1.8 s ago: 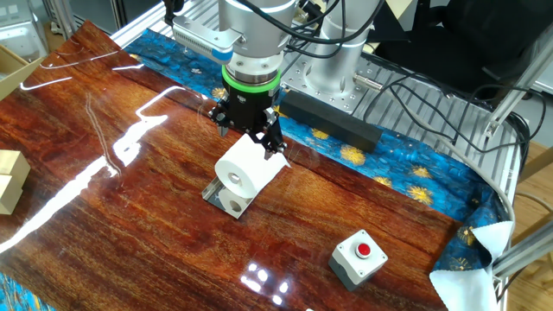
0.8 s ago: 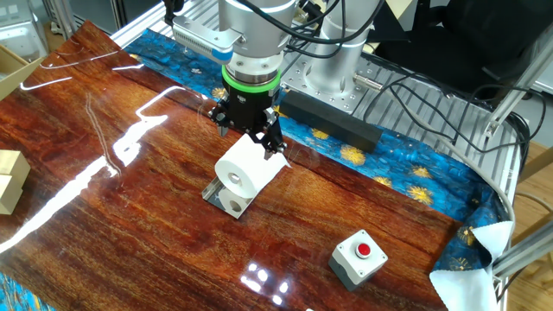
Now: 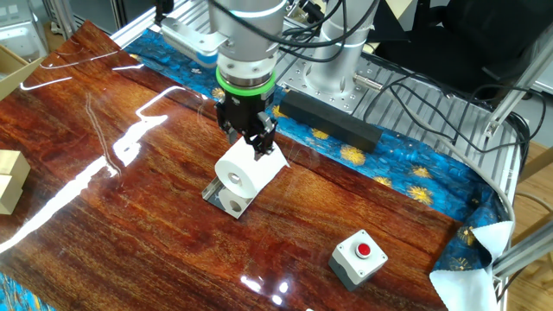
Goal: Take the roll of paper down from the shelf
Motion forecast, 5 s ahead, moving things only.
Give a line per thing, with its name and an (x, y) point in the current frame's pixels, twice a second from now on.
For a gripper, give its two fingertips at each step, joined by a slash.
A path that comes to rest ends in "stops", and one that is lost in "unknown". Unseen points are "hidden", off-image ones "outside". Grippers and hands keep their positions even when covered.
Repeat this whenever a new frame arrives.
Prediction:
gripper: (260, 157)/(232, 140) (252, 153)/(241, 146) (246, 150)/(246, 150) (248, 152)/(248, 152) (252, 155)/(247, 151) (264, 160)/(240, 144) (272, 166)/(235, 142) (271, 168)/(235, 145) (269, 169)/(233, 146) (268, 172)/(234, 149) (268, 174)/(234, 151)

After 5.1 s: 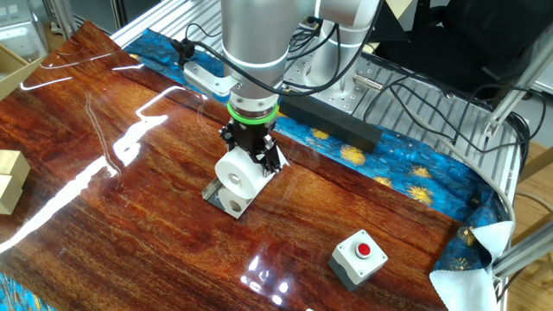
white toilet paper roll: (251, 165) (251, 165) (250, 165) (250, 164) (251, 163) (250, 164) (245, 170) (237, 179) (226, 189) (217, 197) (207, 203)
gripper: (268, 174)/(234, 151) (267, 175)/(234, 151) (267, 172)/(235, 152) (266, 171)/(235, 151) (266, 170)/(236, 150) (265, 170)/(235, 151) (261, 176)/(230, 156) (254, 185)/(222, 165) (245, 193)/(213, 174) (236, 201)/(203, 182) (229, 207)/(195, 187)

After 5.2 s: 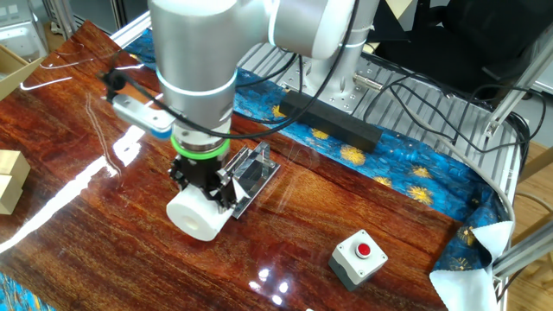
white toilet paper roll: (203, 206) (194, 202) (187, 197) (180, 191) (173, 183) (169, 178) (169, 176) (170, 179) stops
gripper: (222, 210)/(188, 191) (215, 207)/(178, 189) (206, 201)/(169, 186) (197, 194)/(160, 180) (190, 186)/(153, 173) (186, 181)/(152, 165) (186, 180)/(152, 164) (186, 182)/(153, 165) (188, 181)/(150, 162) (187, 176)/(147, 157) (204, 169)/(165, 150)

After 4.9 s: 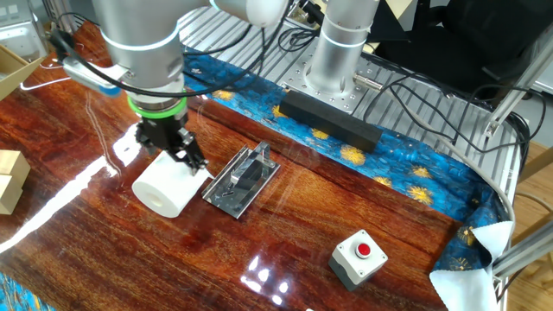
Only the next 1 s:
gripper: (196, 172)/(156, 153) (231, 163)/(193, 142) (258, 161)/(228, 144)

